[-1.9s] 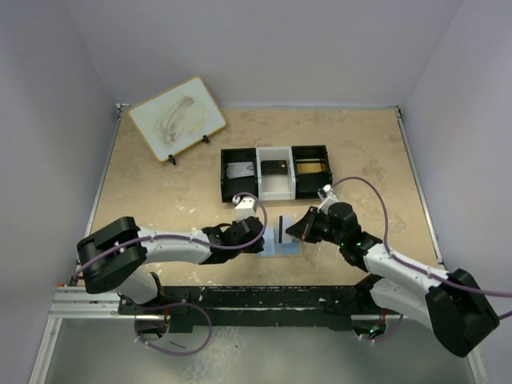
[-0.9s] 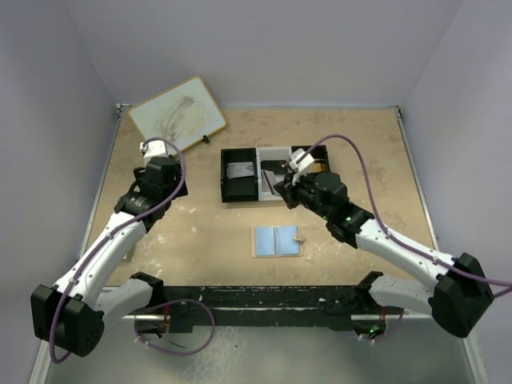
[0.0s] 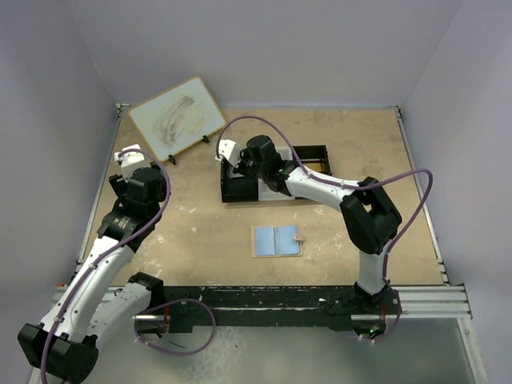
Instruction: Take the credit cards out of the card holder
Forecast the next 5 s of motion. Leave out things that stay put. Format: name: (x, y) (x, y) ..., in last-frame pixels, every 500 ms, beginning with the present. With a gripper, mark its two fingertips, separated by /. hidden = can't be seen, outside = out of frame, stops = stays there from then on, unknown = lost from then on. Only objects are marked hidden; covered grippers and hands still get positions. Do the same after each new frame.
robot's right gripper: (241, 163)/(241, 163) (238, 162)/(238, 162) (241, 160)/(241, 160) (242, 163)/(242, 163) (243, 172)/(243, 165) (234, 169)/(237, 162) (232, 171)/(232, 171) (235, 178)/(235, 178) (235, 173)/(235, 173) (232, 158)/(248, 151) (260, 216)/(284, 213)

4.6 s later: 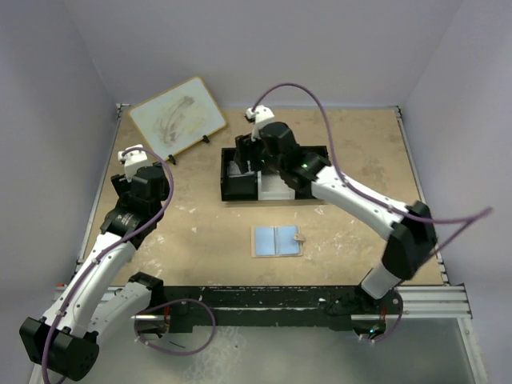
robot's left gripper: (133, 190)/(156, 182) (134, 190)/(157, 182) (133, 190)/(156, 182) (133, 190)/(156, 181) (143, 190)/(165, 183) (146, 190)/(168, 183) stops
robot's right gripper: (237, 158)/(254, 151) (260, 221)/(286, 218) (261, 226)/(283, 226) (246, 238)/(268, 238) (248, 237)/(270, 237) (255, 237)/(277, 238) (260, 236)/(275, 236) (259, 235)/(271, 234) (258, 233)/(263, 233) (257, 226)/(274, 225) (270, 231)/(289, 230)

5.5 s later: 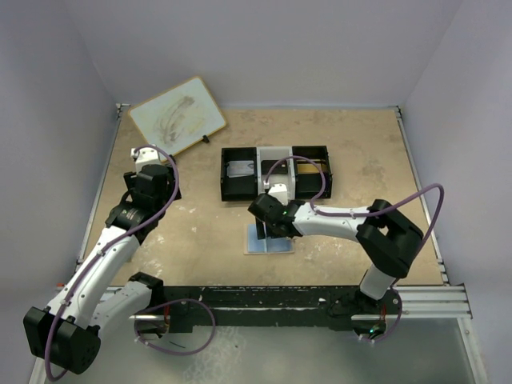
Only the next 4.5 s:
robot's right gripper: (264, 231)/(286, 229) (266, 232)/(287, 230) (268, 232)/(289, 230) (268, 230)/(290, 228) (268, 231)/(289, 229) (269, 227)/(291, 225) (271, 230)/(289, 230) (269, 229)/(283, 228) (257, 213)/(282, 211) (310, 168)/(335, 179)

